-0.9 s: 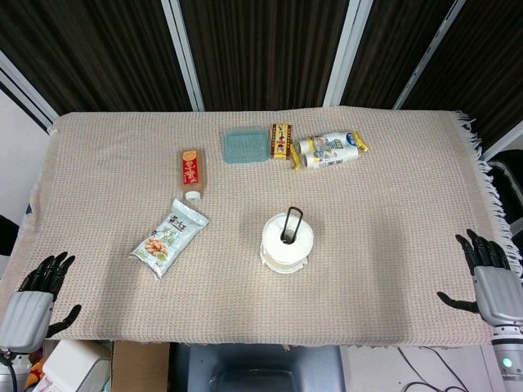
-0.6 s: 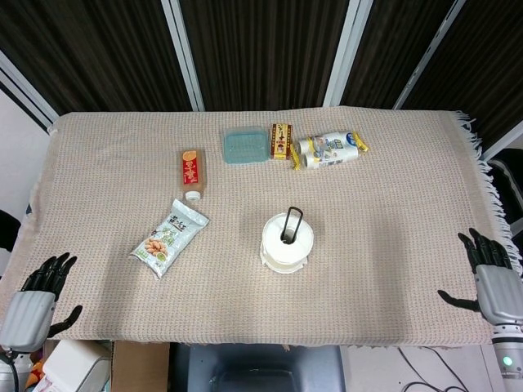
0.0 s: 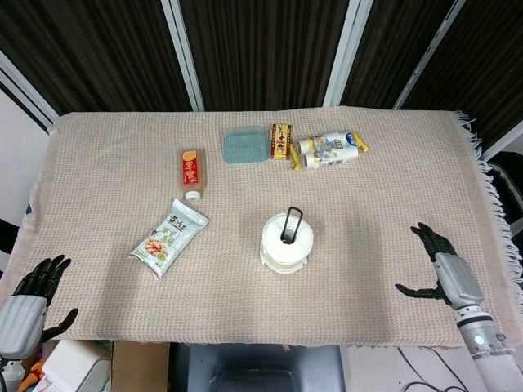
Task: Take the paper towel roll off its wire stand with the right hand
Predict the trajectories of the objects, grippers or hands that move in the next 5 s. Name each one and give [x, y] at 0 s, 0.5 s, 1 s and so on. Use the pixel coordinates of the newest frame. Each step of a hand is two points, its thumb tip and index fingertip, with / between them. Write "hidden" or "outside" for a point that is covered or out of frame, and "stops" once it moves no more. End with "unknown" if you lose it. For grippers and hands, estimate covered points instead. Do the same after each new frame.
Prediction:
white paper towel roll: [287, 243] [287, 243] [287, 243] [287, 243] [284, 237] [286, 229] [288, 205] [298, 184] [339, 195] [357, 239] [363, 250]
left robot hand: [77, 310]/[69, 261] [78, 314]/[72, 263] [78, 315]/[74, 265] [81, 318]/[78, 270] [82, 319]/[80, 272] [82, 319]/[81, 273] [84, 320]/[84, 274] stops
right robot hand: [396, 286]/[411, 228] [341, 269]/[349, 214] [307, 269]/[311, 217] [293, 265]/[298, 213] [294, 260]/[300, 215] [297, 253]/[302, 207] [300, 231]/[309, 180] [310, 214]/[326, 156] [348, 224]/[368, 170] [365, 262]/[378, 216] [366, 272]/[378, 220]

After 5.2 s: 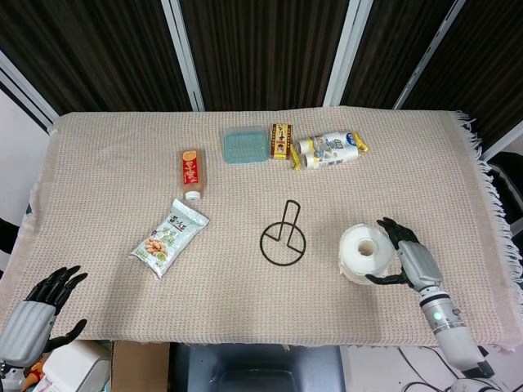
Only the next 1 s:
left robot hand: [85, 320]/[87, 274] [84, 318]/[85, 273] [70, 314]/[65, 269]
right robot hand: [366, 276]/[378, 221] [390, 261]/[408, 203] [426, 265]/[444, 208]

